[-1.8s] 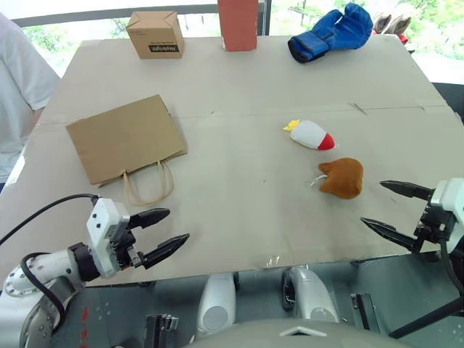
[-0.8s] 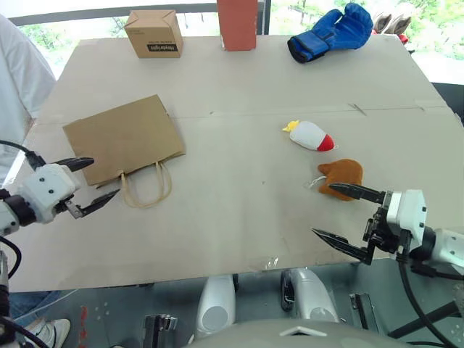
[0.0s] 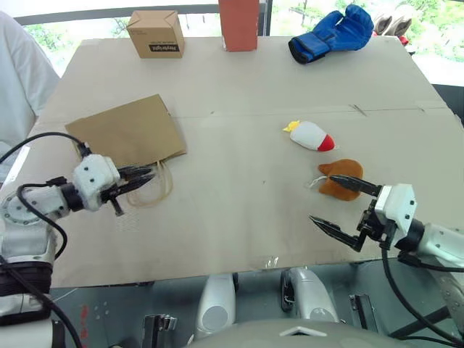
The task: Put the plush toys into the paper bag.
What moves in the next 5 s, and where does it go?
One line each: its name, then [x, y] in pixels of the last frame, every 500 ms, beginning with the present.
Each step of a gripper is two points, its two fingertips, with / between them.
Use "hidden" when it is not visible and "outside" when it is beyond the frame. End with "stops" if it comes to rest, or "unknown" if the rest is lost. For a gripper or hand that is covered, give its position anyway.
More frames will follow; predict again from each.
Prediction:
brown paper bag: [126, 140] [128, 139] [129, 138] [131, 138] [149, 142] [188, 159] [200, 157] [193, 147] [193, 146] [197, 148] [207, 153]
brown plush toy: [341, 178] [343, 179] [343, 180] [344, 180] [343, 180] [341, 179] [337, 178] [336, 178] [337, 179] [332, 174] [306, 150]
left gripper: [152, 169]/[155, 175] [120, 168]/[133, 190] [112, 159]/[126, 190] [140, 162]/[147, 183] [190, 162]/[188, 167] [238, 144]/[239, 148] [225, 91]/[228, 93] [206, 75]/[209, 77] [221, 92]/[223, 94] [226, 90]/[229, 92] [228, 86]/[231, 88]
right gripper: [328, 177]/[309, 216] [316, 177]/[298, 219] [311, 178]/[294, 221] [310, 178]/[292, 221] [288, 173]/[271, 209] [233, 169]/[225, 192] [208, 166]/[202, 184] [233, 146]/[219, 170] [298, 154]/[284, 172] [330, 163]/[322, 170] [305, 138]/[301, 146]

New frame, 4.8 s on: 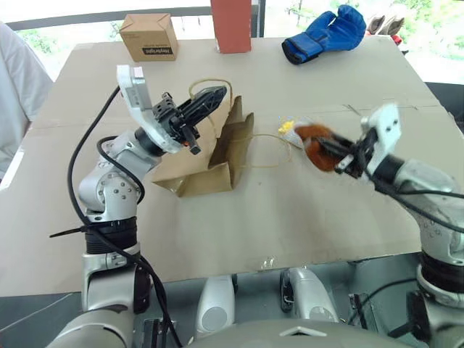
brown paper bag: [202, 150] [213, 158] [224, 167] [226, 166] [219, 156] [220, 154] [221, 153] [224, 154] [222, 156] [216, 158] [216, 157]
brown plush toy: [319, 147] [285, 154] [252, 162] [240, 166] [228, 162] [226, 160] [228, 159] [233, 159] [234, 162] [229, 165] [229, 164]
white plush toy with red tip: [303, 135] [302, 135] [301, 135] [301, 135] [301, 135] [315, 110] [302, 96] [252, 127] [247, 138] [245, 150] [248, 150]
left gripper: [224, 86]/[227, 88] [234, 86]/[237, 87] [244, 86]/[247, 87] [232, 84]/[234, 86] [201, 81]/[204, 83] [198, 84]/[201, 86] [204, 77]/[207, 79] [215, 75]/[218, 76] [220, 78]/[222, 80] [218, 77]/[221, 79] [217, 74]/[220, 75]
right gripper: [321, 136]/[316, 140] [282, 141]/[278, 155] [243, 146]/[239, 171] [257, 135]/[254, 171] [314, 114]/[295, 136] [319, 113]/[311, 126] [306, 99]/[302, 107] [253, 118]/[255, 127] [245, 124]/[255, 139] [256, 128]/[267, 154] [286, 147]/[286, 163]

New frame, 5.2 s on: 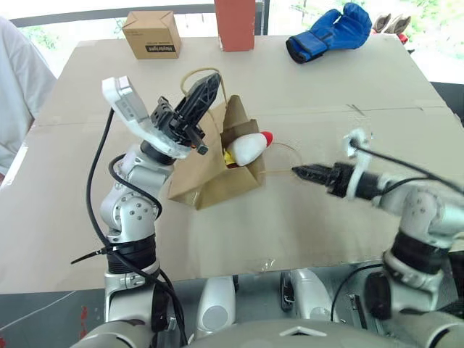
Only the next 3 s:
brown paper bag: [217, 157] [212, 157] [237, 136] [247, 141] [257, 146] [260, 142] [264, 134]
white plush toy with red tip: [247, 149] [243, 150] [254, 107] [259, 113] [263, 118] [263, 115] [266, 107]
left gripper: [217, 72]/[220, 75] [212, 73]/[215, 75] [197, 30]/[202, 33] [199, 54]/[209, 60] [200, 77]/[216, 87] [208, 114]/[227, 127] [227, 137]/[254, 152]
right gripper: [292, 168]/[293, 170] [281, 159]/[281, 161] [297, 51]/[292, 54] [315, 77]/[305, 86] [333, 103]/[318, 119] [310, 131]/[299, 144] [262, 145]/[258, 150]

